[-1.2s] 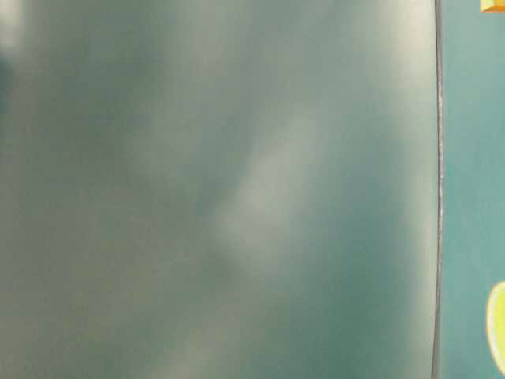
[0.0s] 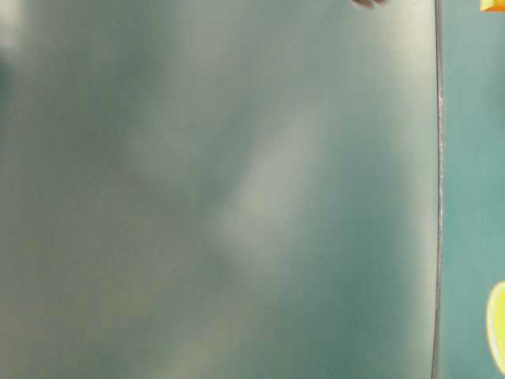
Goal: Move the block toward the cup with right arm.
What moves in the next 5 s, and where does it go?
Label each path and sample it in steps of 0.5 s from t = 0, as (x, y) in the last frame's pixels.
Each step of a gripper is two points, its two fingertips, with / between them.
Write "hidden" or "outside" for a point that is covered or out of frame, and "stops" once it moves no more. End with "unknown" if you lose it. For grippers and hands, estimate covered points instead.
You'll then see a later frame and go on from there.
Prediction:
orange block: (496, 2) (496, 2) (496, 2) (484, 12) (420, 82) (337, 204) (341, 258) (346, 313) (347, 330) stops
black and white gripper: outside outside (500, 2)/(497, 0) (489, 12)/(486, 10) (427, 82)/(424, 79) (345, 206)/(341, 202) (349, 264)/(346, 258) (354, 322)/(350, 315) (355, 340)/(351, 332) stops

